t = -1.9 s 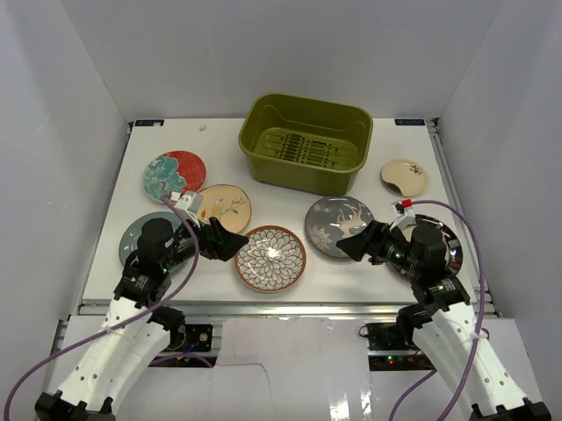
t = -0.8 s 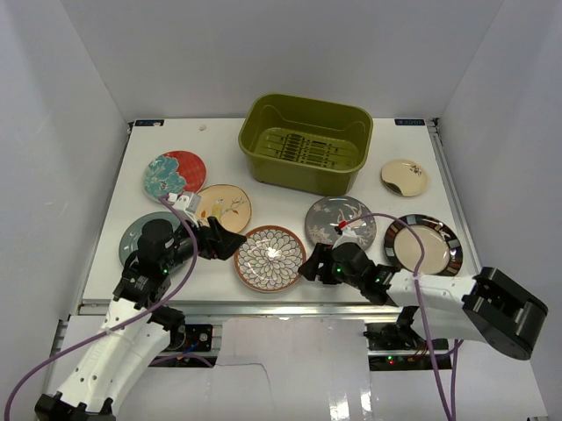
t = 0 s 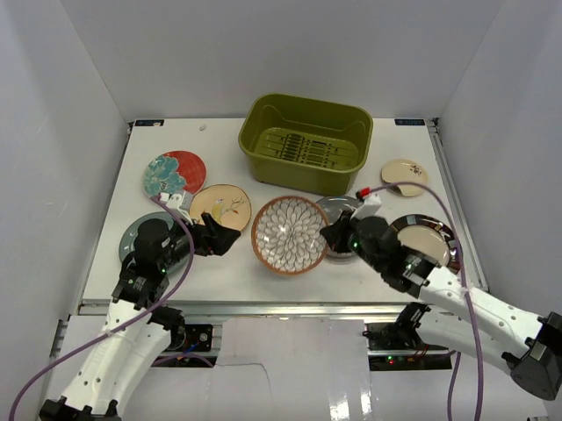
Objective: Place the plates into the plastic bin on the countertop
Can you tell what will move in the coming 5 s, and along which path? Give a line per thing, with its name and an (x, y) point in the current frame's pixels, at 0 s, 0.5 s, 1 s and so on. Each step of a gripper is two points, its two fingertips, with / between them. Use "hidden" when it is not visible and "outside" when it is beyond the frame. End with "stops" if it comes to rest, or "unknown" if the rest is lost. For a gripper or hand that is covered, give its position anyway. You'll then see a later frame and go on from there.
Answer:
petal-patterned plate with brown rim: (290, 235) (311, 116) (302, 138) (301, 149) (303, 153) stops
gray reindeer plate: (341, 227) (341, 227) (341, 227) (341, 227) (341, 227) (341, 227) (341, 227) (332, 236) (307, 228) (304, 229) (288, 187)
robot's left gripper: (218, 229)/(239, 231) (218, 229)/(240, 232) (220, 230)/(241, 233) (228, 233)/(248, 234) (258, 239)/(275, 235) (288, 234)/(306, 231) (306, 227)/(317, 224) (302, 229)/(302, 229) (271, 224)/(271, 224) (271, 223)/(271, 223) (249, 206)/(269, 206)
robot's right gripper: (322, 228)/(323, 228) (343, 120)/(343, 120) (325, 137)/(325, 137) (323, 149)/(330, 151) (311, 146)/(334, 153) (320, 113)/(345, 116) (323, 193)/(343, 193) (327, 213)/(346, 210) (329, 236)/(348, 233) (329, 236)/(332, 235) (317, 183)/(317, 183)

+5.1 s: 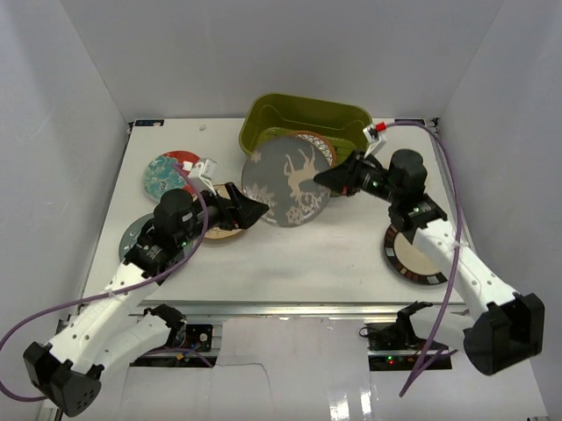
gray reindeer plate: (286, 181) (296, 130) (305, 137) (312, 149) stops
beige bird plate: (220, 210) (220, 210) (220, 210) (220, 210) (220, 210) (220, 210) (220, 210) (233, 220) (259, 183) (286, 137) (302, 143)
robot's left gripper: (247, 205)/(268, 206) (226, 230)/(250, 233) (229, 230)/(253, 235) (232, 233)/(256, 237) (220, 216)/(247, 220) (210, 206)/(238, 209) (195, 211)/(225, 212) stops
robot's right gripper: (316, 174)/(316, 174) (321, 111)/(321, 112) (323, 137)/(323, 138) (314, 144)/(336, 151) (313, 119)/(338, 122) (293, 167)/(314, 165) (248, 220)/(267, 223) (245, 217)/(245, 217) (285, 221)/(286, 221) (326, 109)/(327, 109) (325, 143)/(326, 143)

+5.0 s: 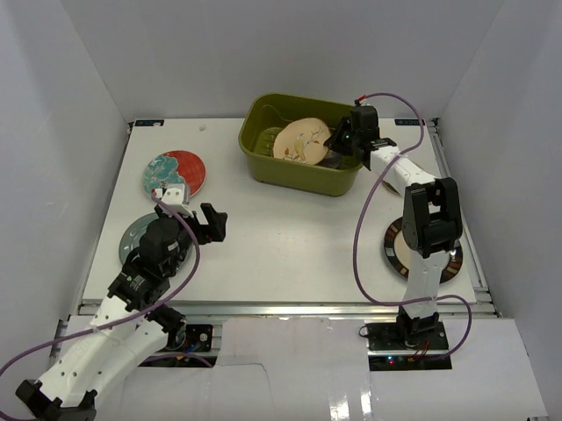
red and teal floral plate: (175, 177) (175, 177) (175, 177) (175, 177) (175, 177) (177, 174) (180, 170) (207, 166) (234, 168) (289, 142) (312, 135)
robot's left gripper: (195, 212)/(225, 213) (191, 205)/(221, 201) (165, 205)/(185, 187) (143, 204)/(154, 185) (150, 197)/(155, 186) (153, 182)/(153, 182) (157, 186)/(157, 186) (176, 179)/(176, 179) (204, 177)/(204, 176) (226, 193)/(232, 185) (236, 215)/(251, 218)
robot's right gripper: (325, 143)/(326, 143) (315, 140)/(332, 147) (312, 120)/(335, 125) (287, 175)/(310, 170) (288, 196)/(310, 189) (279, 207)/(299, 199) (273, 216)/(290, 210) (250, 174)/(268, 172) (261, 163)/(267, 164) (305, 145)/(306, 145) (336, 129)/(337, 130)

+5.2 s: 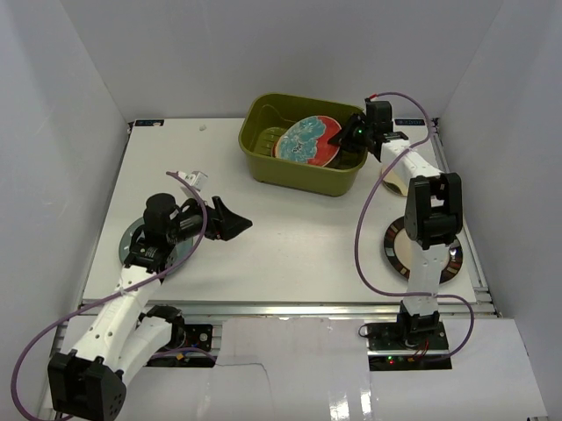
plain blue-gray plate: (156, 245) (156, 245) (156, 245) (156, 245) (156, 245) (168, 247) (188, 250) (246, 163) (300, 122) (316, 138) (316, 144)
robot's left gripper: (234, 218)/(251, 222) (232, 217)/(250, 222) (225, 210)/(246, 212) (189, 170)/(213, 178) (207, 190)/(229, 198) (211, 194)/(234, 204) (195, 182)/(221, 191) (193, 181)/(219, 189) (227, 209)/(246, 210) (252, 228)/(269, 227) (290, 246)/(312, 250)
robot's right gripper: (329, 141)/(330, 142) (317, 139)/(339, 145) (308, 127)/(334, 122) (227, 197)/(233, 195) (188, 248)/(202, 247) (180, 242)/(181, 243) (214, 240)/(214, 240) (281, 153)/(281, 153) (332, 128)/(333, 128) (330, 133)/(343, 142) (330, 113)/(356, 118)

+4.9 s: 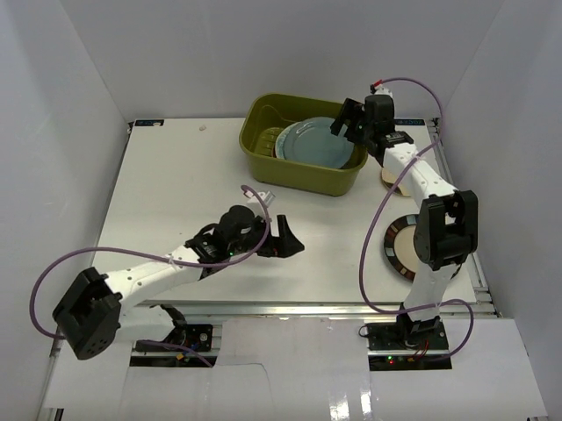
plate with dark striped rim: (423, 249) (423, 249) (423, 249) (421, 251) (397, 265) (362, 179) (322, 113) (312, 138) (308, 144) stops
robot's left gripper: (281, 243)/(303, 246) (319, 253)/(342, 259) (362, 258)/(382, 264) (390, 245)/(397, 245) (370, 253)/(370, 253) (328, 183)/(328, 183) (289, 116)/(289, 116) (285, 137)/(285, 137) (269, 147)/(290, 138) (263, 114)/(290, 114) (246, 178)/(272, 188)
robot's right gripper: (332, 126)/(355, 134) (331, 128)/(358, 129) (369, 175)/(389, 177) (370, 187)/(388, 188) (374, 189)/(392, 189) (396, 183)/(414, 182) (389, 184)/(408, 185) (380, 188)/(399, 190) (370, 193)/(390, 200) (411, 196)/(421, 212) (414, 192)/(419, 205)

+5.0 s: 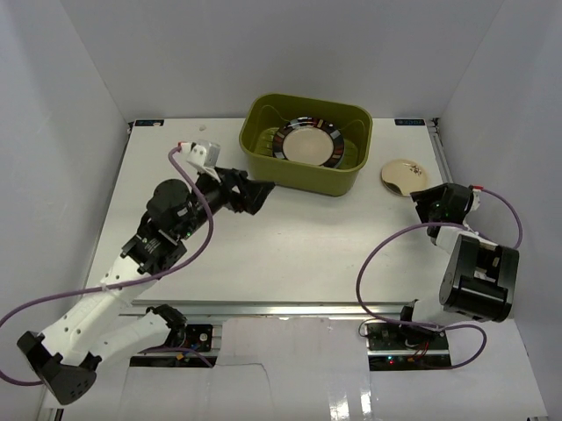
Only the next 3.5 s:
small cream plate: (404, 177) (404, 177) (400, 177) (369, 140) (321, 94) (304, 135) (309, 143) (310, 144)
robot's left gripper: (248, 171)/(273, 181) (226, 211)/(253, 221) (220, 208)/(248, 217) (210, 205)/(240, 210) (206, 204)/(236, 209) (206, 205)/(236, 210) (206, 205)/(236, 210) (201, 204)/(231, 207)
robot's right gripper: (413, 193)/(418, 206) (417, 188)/(422, 201) (413, 187)/(413, 187) (416, 130)/(416, 130) (339, 101)/(340, 101) (327, 135)/(328, 135) (322, 132)/(345, 141) (346, 142)/(368, 145)

